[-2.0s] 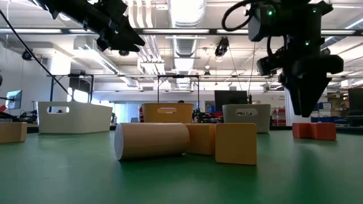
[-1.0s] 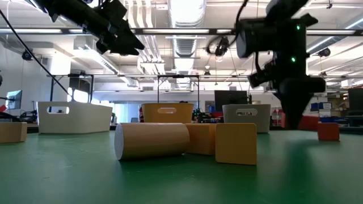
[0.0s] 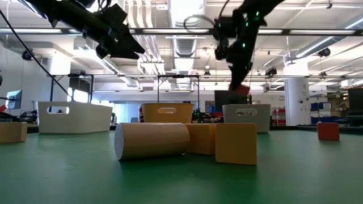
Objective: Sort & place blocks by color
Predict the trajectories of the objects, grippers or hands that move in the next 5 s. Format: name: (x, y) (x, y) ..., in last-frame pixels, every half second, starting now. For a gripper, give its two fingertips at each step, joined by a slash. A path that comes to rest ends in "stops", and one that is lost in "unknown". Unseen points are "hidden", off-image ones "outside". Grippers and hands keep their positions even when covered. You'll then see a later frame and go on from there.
thick wooden block: (11, 132) (11, 132) (11, 132) (11, 132) (11, 132) (11, 132) (15, 133) (11, 132) (77, 90) (147, 78) (165, 104)
robot's left gripper: (137, 56)/(142, 51) (137, 55)/(142, 51) (138, 55)/(143, 49) (139, 54)/(142, 44) (42, 105)/(49, 102) (0, 108)/(9, 109) outside/(7, 125) outside/(2, 131) (81, 90)/(82, 89) (148, 78)/(148, 78) (162, 102)/(162, 102)
robot's right gripper: (234, 90)/(234, 90) (240, 118)/(241, 117) (235, 99)/(238, 100) (215, 53)/(217, 58) (208, 36)/(208, 43) (208, 40)/(207, 46) (208, 41)/(208, 48) (211, 47)/(210, 53) (216, 50)/(214, 56) (226, 45)/(223, 50) (230, 46)/(228, 50)

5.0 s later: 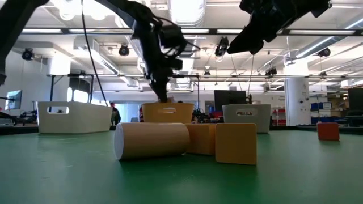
red cube: (328, 131) (328, 131) (328, 131) (328, 131) (328, 131) (328, 131) (328, 131) (328, 131) (327, 131) (301, 122) (244, 99)
robot's left gripper: (162, 102)/(162, 102) (164, 113)/(165, 114) (166, 105)/(167, 106) (172, 74)/(173, 73) (166, 62)/(166, 61) (165, 54)/(165, 52) (165, 55)/(165, 52) (165, 55)/(165, 52) (165, 55)/(165, 53) (166, 56)/(166, 54) (169, 61)/(170, 60)
robot's right gripper: (230, 46)/(228, 50) (230, 47)/(228, 52) (230, 47)/(228, 52) (232, 51)/(230, 55) (236, 66)/(237, 70) (275, 87)/(277, 90) (330, 100)/(335, 101) (334, 124)/(337, 120) (337, 136)/(336, 131) (316, 132)/(316, 131) (241, 99)/(243, 101)

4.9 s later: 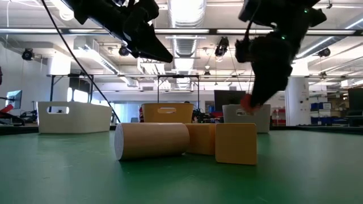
red cube: (251, 104) (228, 88) (227, 80) (232, 78) (244, 99) (251, 112) hidden hidden hidden hidden hidden
robot's left gripper: (169, 60)/(170, 59) (171, 59)/(172, 57) (171, 59)/(172, 57) (171, 58)/(172, 57) (171, 58)/(172, 56) (171, 58)/(172, 56) (171, 57)/(173, 54) (118, 78)/(120, 70) outside outside outside
robot's right gripper: (251, 106)/(253, 108) (228, 90)/(229, 92) (224, 82)/(226, 84) (231, 77)/(236, 78) (250, 108)/(255, 108) (249, 111)/(256, 110) (234, 84)/(240, 84) (207, 39)/(210, 43) (209, 43)/(211, 46) (209, 44)/(211, 46) (212, 48)/(214, 50)

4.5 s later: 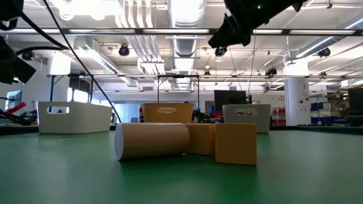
flat wooden block: hidden hidden hidden hidden (41, 99) (148, 70) (175, 91) hidden hidden hidden hidden
robot's left gripper: outside outside outside outside (53, 97)/(57, 95) (162, 59)/(165, 57) (174, 87)/(179, 87) (174, 91)/(180, 91) (175, 86)/(182, 85) (172, 56)/(177, 51) (155, 46)/(157, 40)
robot's right gripper: (209, 44)/(211, 46) (212, 48)/(214, 50) (214, 50)/(215, 52) (215, 52)/(216, 53) (216, 56)/(217, 57) (219, 62)/(220, 63) (217, 59)/(218, 60) (216, 57)/(217, 59) (216, 58)/(218, 60) (218, 58)/(219, 60) (206, 70)/(206, 71)

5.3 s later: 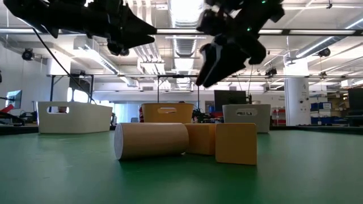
flat red block: hidden hidden hidden hidden (182, 112) (194, 81) (221, 70) hidden hidden hidden hidden
robot's left gripper: (152, 38)/(155, 31) (152, 38)/(154, 30) (151, 29)/(153, 22) (140, 8)/(141, 0) (140, 8)/outside (141, 11)/(142, 3) (152, 34)/(154, 27) (165, 71)/(166, 69) (164, 100)/(164, 100) (160, 107)/(160, 107) (150, 99)/(150, 99)
robot's right gripper: (204, 86)/(198, 85) (191, 117)/(179, 113) (188, 137)/(176, 133) (183, 138)/(178, 136) (181, 110)/(177, 110) (194, 75)/(191, 77) (226, 70)/(223, 74) (245, 84)/(246, 83) (236, 84)/(243, 83) (225, 72)/(231, 76) (217, 53)/(220, 59)

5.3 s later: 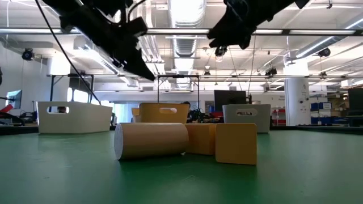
wooden cylinder: (152, 141) (152, 141) (152, 141) (152, 141) (152, 141) (151, 140) (154, 108) (167, 78) (183, 49) (184, 43) (182, 42)
robot's left gripper: (153, 78)/(153, 78) (152, 70)/(152, 70) (153, 61)/(153, 61) (138, 47)/(137, 46) (127, 27)/(126, 26) (125, 8)/(124, 7) (126, 7)/(126, 6) (137, 18)/(132, 5) (168, 31)/(166, 27) (174, 38)/(176, 35) (175, 38)/(176, 36)
robot's right gripper: (208, 39)/(210, 46) (202, 41)/(204, 49) (207, 37)/(207, 49) (196, 47)/(193, 63) (152, 91)/(156, 98) (149, 144)/(150, 135) (151, 124)/(151, 121) (177, 62)/(177, 60) (182, 41)/(184, 41) (183, 45)/(185, 46) (180, 42)/(183, 42)

